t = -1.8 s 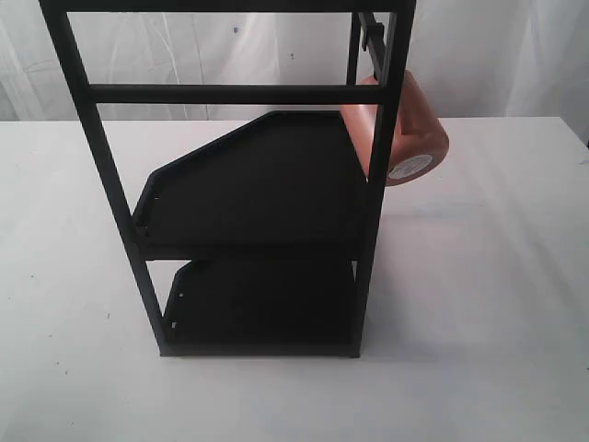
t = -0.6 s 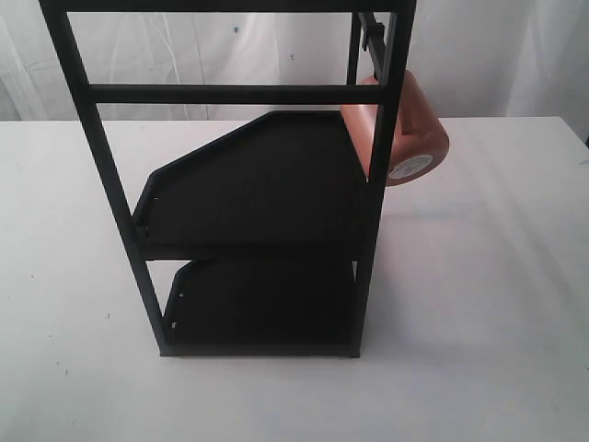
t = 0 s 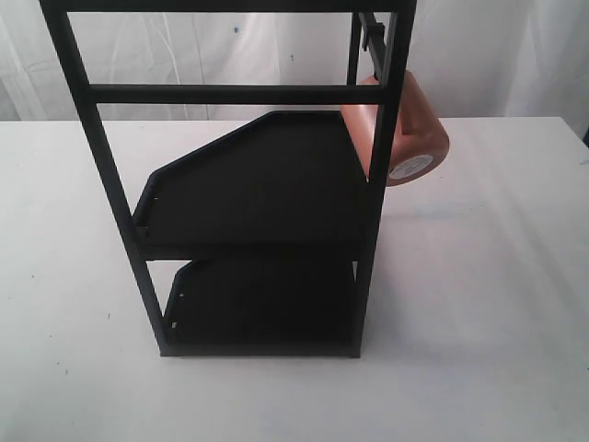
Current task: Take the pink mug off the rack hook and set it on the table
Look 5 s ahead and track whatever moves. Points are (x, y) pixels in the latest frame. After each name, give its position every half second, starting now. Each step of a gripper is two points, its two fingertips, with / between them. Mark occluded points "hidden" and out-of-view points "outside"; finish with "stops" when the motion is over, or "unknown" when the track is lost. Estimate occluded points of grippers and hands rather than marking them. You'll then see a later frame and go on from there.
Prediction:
pink mug: (396, 129) (396, 129) (396, 129) (396, 129) (396, 129) (396, 129) (396, 129) (396, 129) (394, 128) (392, 124) (410, 129)
robot's right gripper: outside outside outside outside (509, 274)/(509, 274) (500, 85)/(500, 85) (481, 76)/(481, 76) (418, 73)/(437, 71) (411, 88)/(430, 87) (403, 95)/(421, 94) (406, 99)/(411, 98)

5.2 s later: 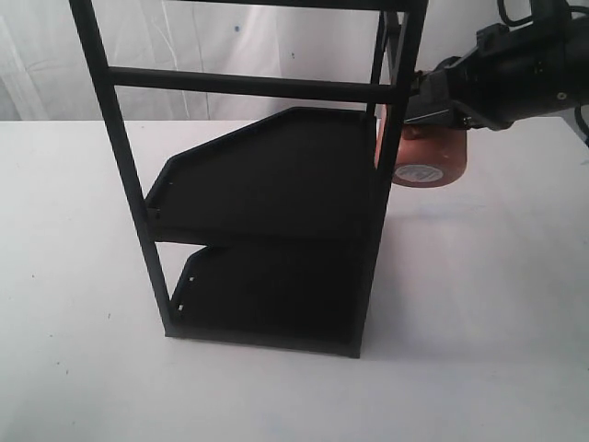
pink mug: (422, 134) (438, 121) (459, 105) (519, 87) (558, 115) (584, 174) (582, 185) (574, 187) (522, 203) (463, 226) (443, 247)
robot's right gripper: (406, 99)/(411, 99) (418, 86)/(423, 85) (436, 74)/(441, 73) (514, 58)/(521, 55) (542, 135)/(550, 132) (567, 165)/(575, 163) (539, 176)/(548, 173) (542, 170)/(551, 168) (483, 193)/(490, 191) (422, 225)/(428, 221) (403, 246)/(408, 242)

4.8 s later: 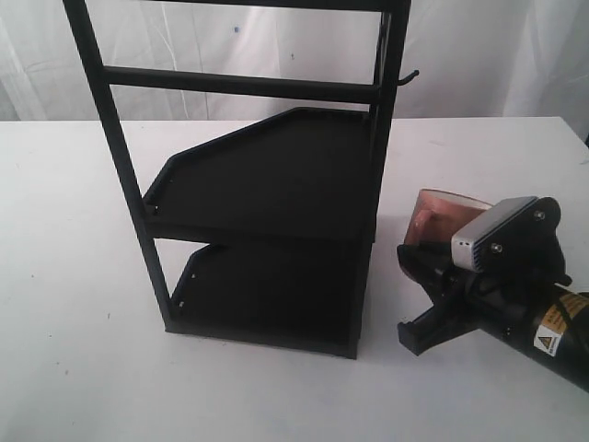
pink mug: (447, 241) (436, 257) (426, 270) (424, 274) stops
robot's right gripper: (411, 238)/(417, 234) (392, 262)/(398, 258) (384, 268)/(389, 263) (379, 282)/(396, 268) (371, 289)/(389, 274) (396, 277)/(416, 265) (555, 238)/(555, 238) outside outside outside outside

